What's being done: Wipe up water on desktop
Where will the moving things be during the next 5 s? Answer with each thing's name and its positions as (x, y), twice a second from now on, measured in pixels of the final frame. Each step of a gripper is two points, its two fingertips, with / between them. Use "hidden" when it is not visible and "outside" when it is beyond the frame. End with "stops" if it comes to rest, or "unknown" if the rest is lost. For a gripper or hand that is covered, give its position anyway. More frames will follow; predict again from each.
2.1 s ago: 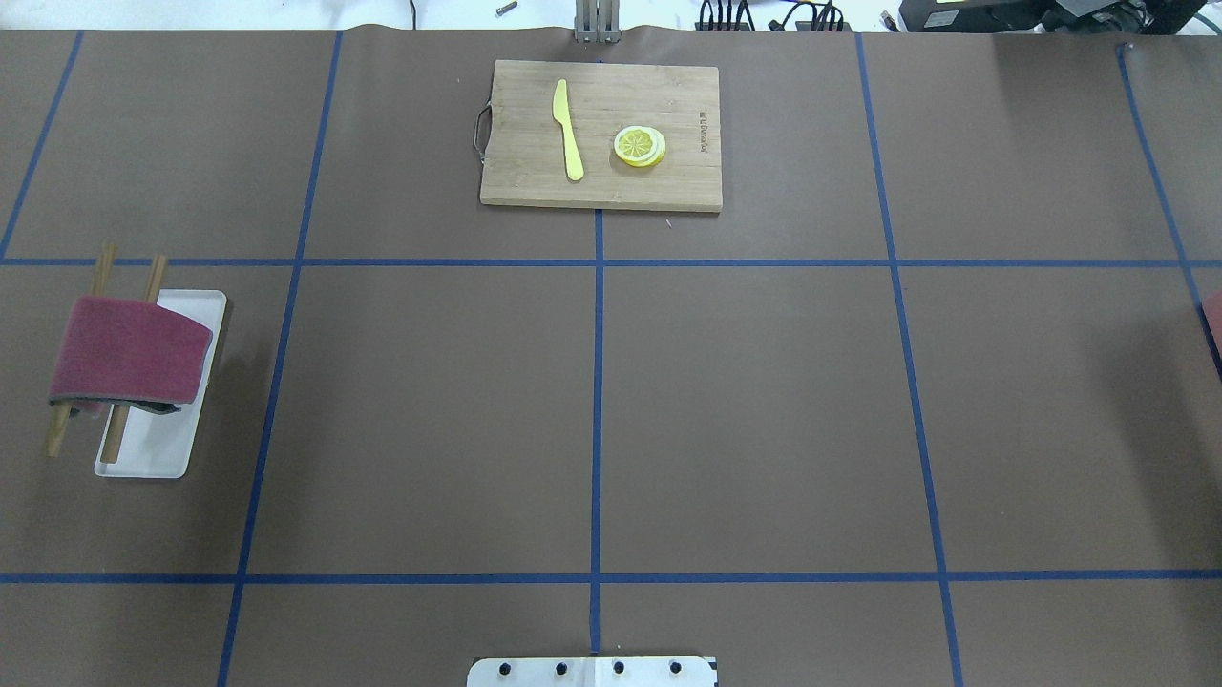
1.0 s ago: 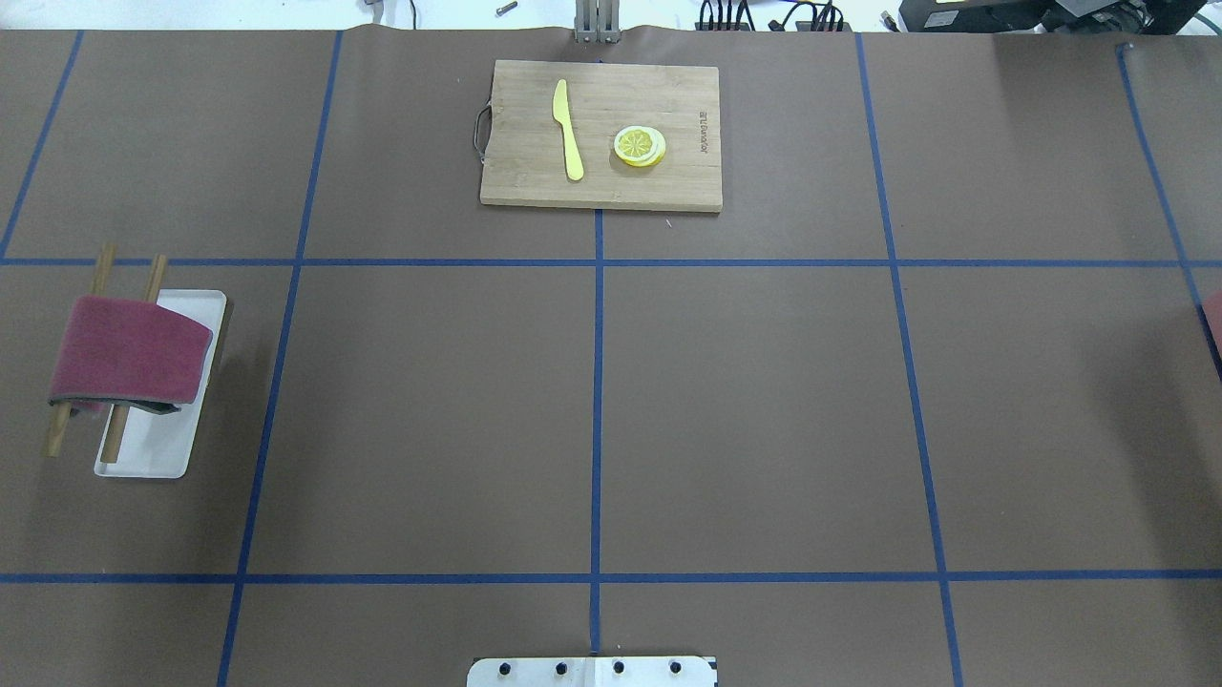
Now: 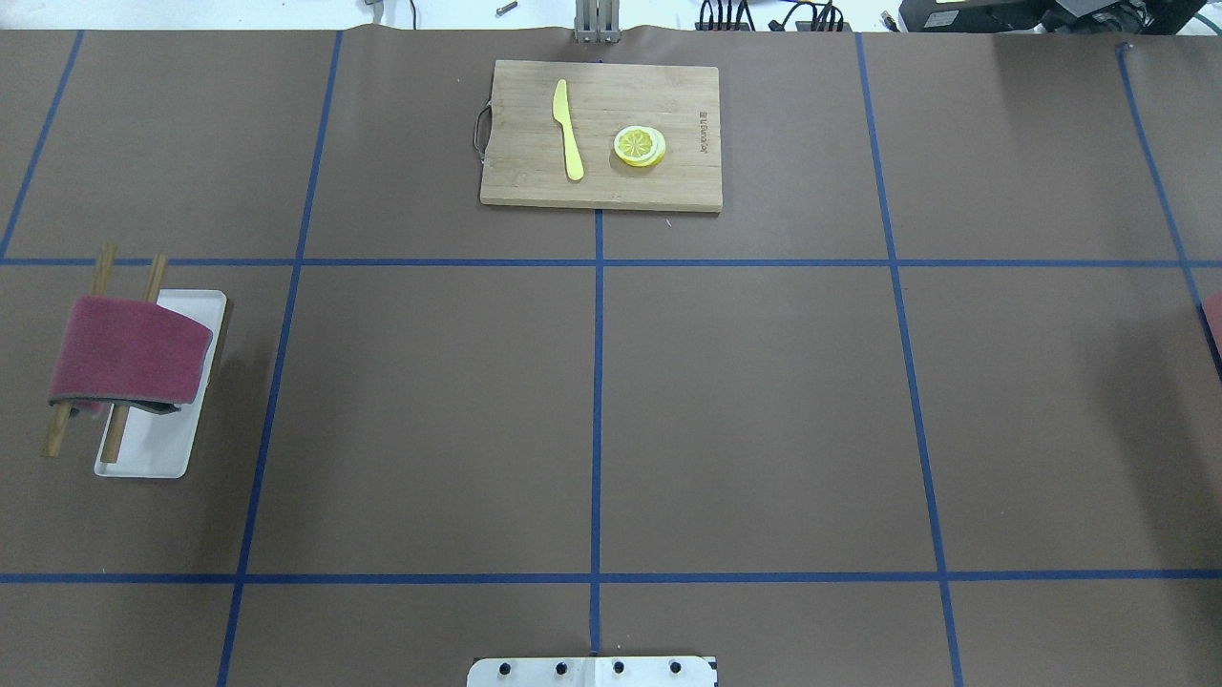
robot's left gripper: outside outside outside outside/(15, 287) outside/(62, 302) (28, 313)/(94, 311) (40, 316)/(93, 314) (43, 319)/(92, 317) (42, 321)/(91, 319) (48, 325)/(95, 324) (58, 328)/(95, 327)

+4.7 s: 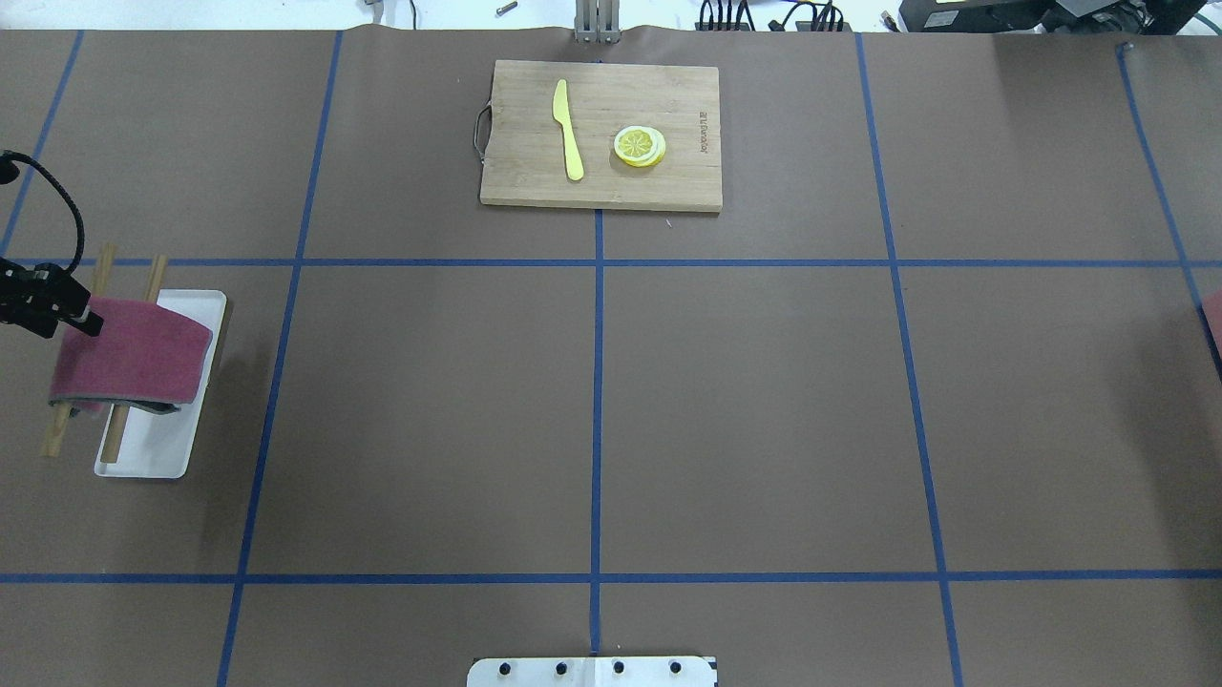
pink cloth with grey trim: (130, 355) (131, 355) (132, 355) (136, 339) (226, 301) (441, 247) (534, 253) (612, 261) (628, 284) (642, 303) (653, 316)
robot's left gripper: (52, 327)/(97, 326) (67, 330)/(89, 329) (77, 330)/(80, 330) (89, 321)/(91, 321) (211, 235)/(213, 235) (413, 206)/(416, 204) (557, 218)/(559, 217) (606, 218)/(609, 216) (624, 241)/(627, 239) (641, 265)/(643, 263) (650, 271)/(653, 269)
robot's right gripper: outside outside outside outside outside (1101, 334)/(1152, 317) (885, 335)/(942, 314) (727, 376)/(792, 343) (662, 406)/(731, 365) (654, 399)/(724, 354) (642, 400)/(713, 356)

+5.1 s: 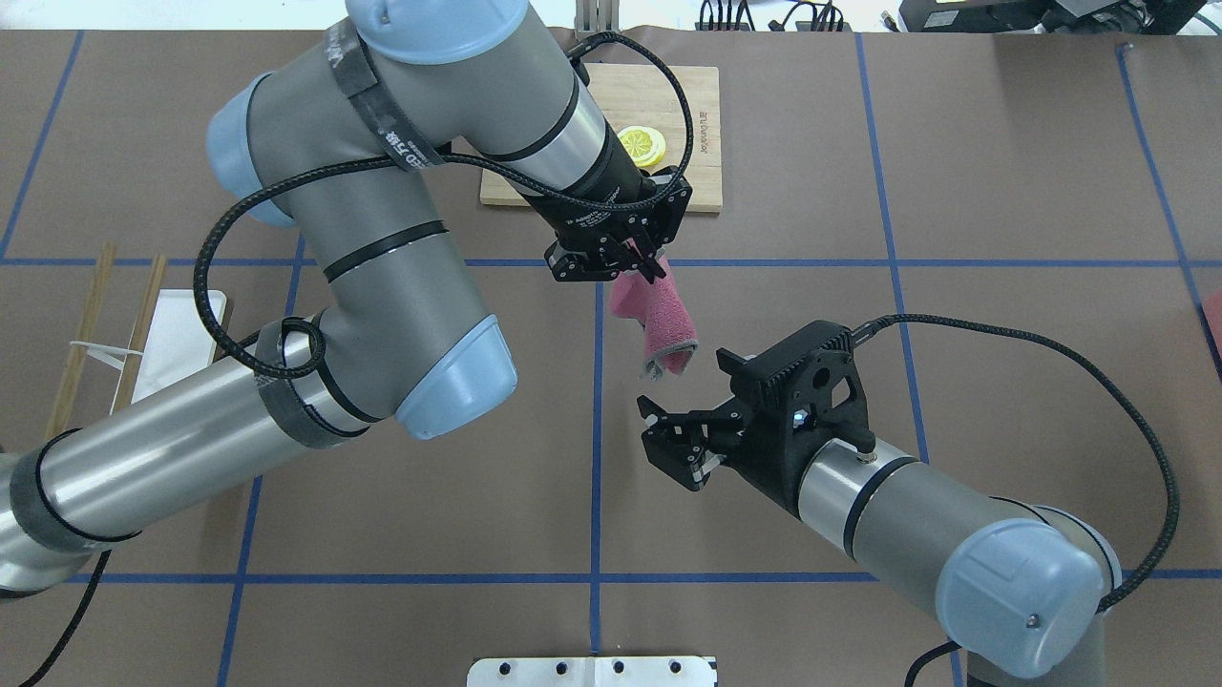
pink cloth with grey trim: (655, 317) (660, 318) (666, 322) (670, 324) (661, 330) (694, 323) (746, 309) (963, 262) (1109, 235) (1132, 277) (991, 370)
robot's left gripper: (651, 271)/(654, 269) (658, 274)/(660, 272) (664, 283)/(667, 281) (667, 283)/(670, 281) (669, 283)/(672, 281) (645, 272)/(667, 258) (497, 214)/(560, 167) (376, 197)/(444, 147) (305, 203)/(377, 156) (240, 204)/(314, 169) (202, 189)/(276, 159)
robot's right gripper: (641, 399)/(713, 355) (632, 388)/(699, 348) (631, 365)/(690, 333) (638, 348)/(692, 320) (657, 336)/(663, 333) (671, 333)/(675, 331) (763, 323)/(768, 321) (955, 271)/(960, 270) (1171, 233)/(1176, 233) (1096, 302)/(1101, 302) (949, 384)/(953, 383)

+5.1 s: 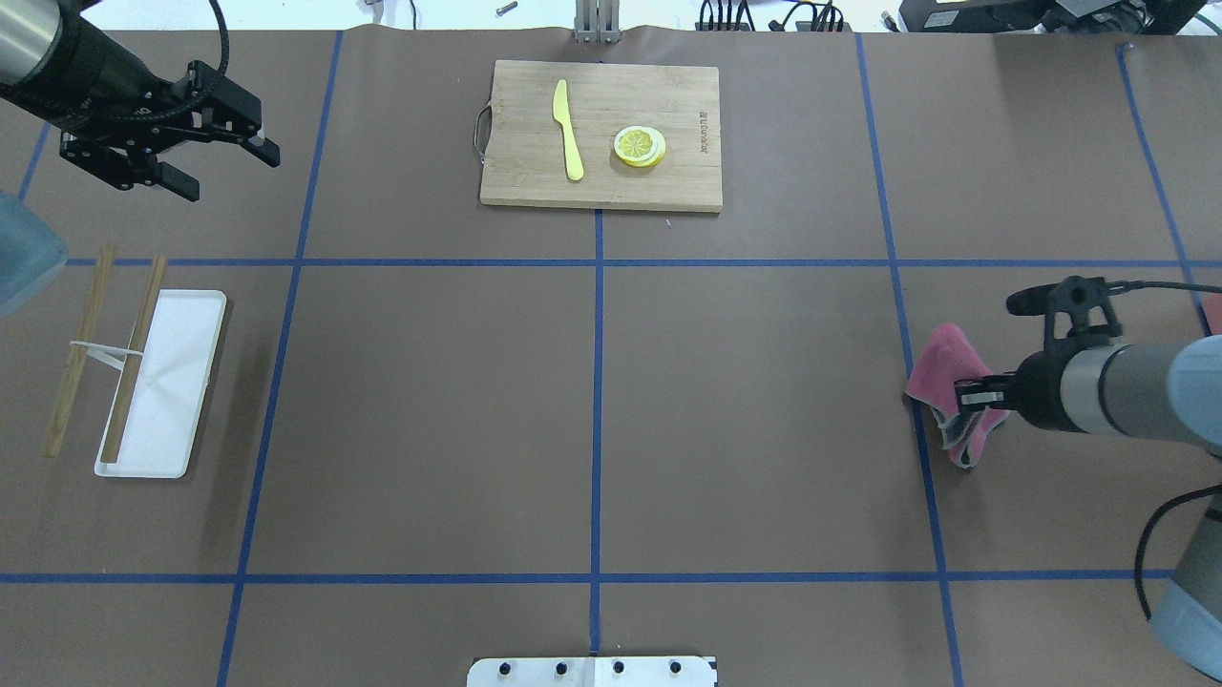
pink cloth with grey trim: (957, 391) (945, 400) (934, 409) (930, 416) (935, 421) (939, 426) (801, 452) (816, 447) (906, 425) (1056, 379) (1180, 343)
robot's left gripper: (200, 189)/(275, 159) (200, 189)/(274, 159) (184, 190)/(258, 164) (29, 173)/(103, 170) outside outside outside stops
robot's right gripper: (913, 393)/(917, 392) (781, 425)/(785, 425) (848, 416)/(852, 416) (977, 405)/(981, 404) (1037, 406)/(1041, 404) (912, 422)/(916, 421) (761, 448)/(765, 448) (798, 442)/(802, 442) (900, 419)/(905, 419) (1030, 369)/(1035, 367) outside

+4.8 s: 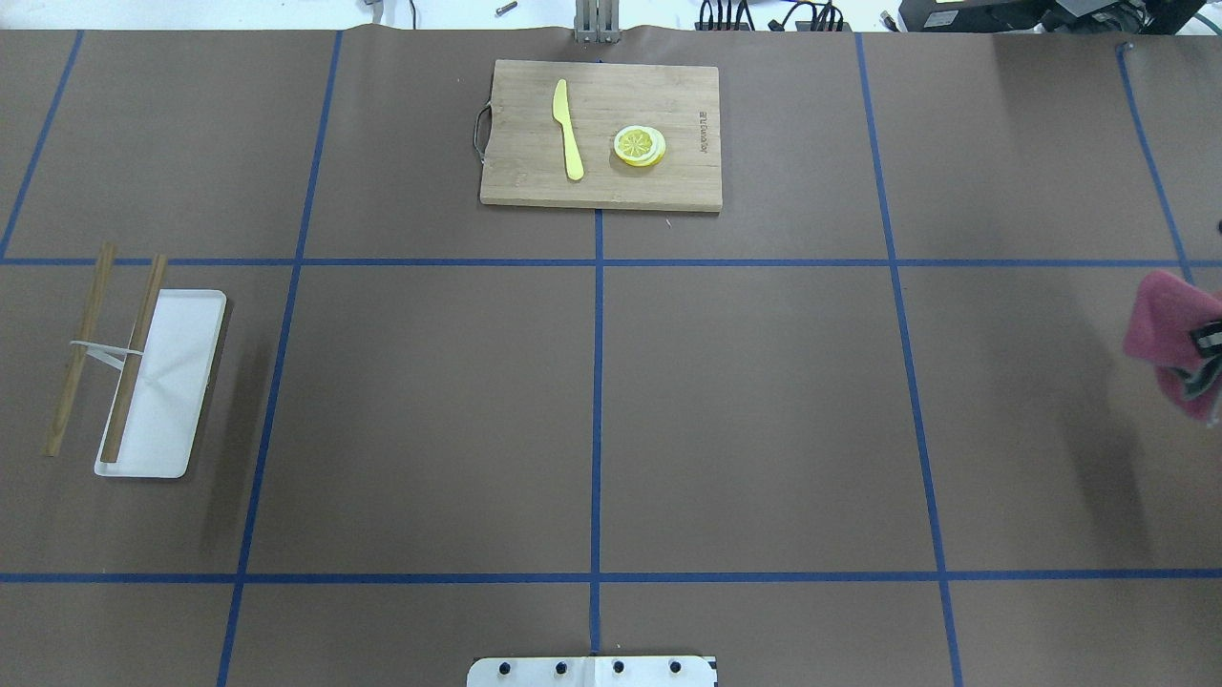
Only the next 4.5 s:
robot's right gripper: (1183, 335)/(1187, 334) outside outside outside outside outside stops

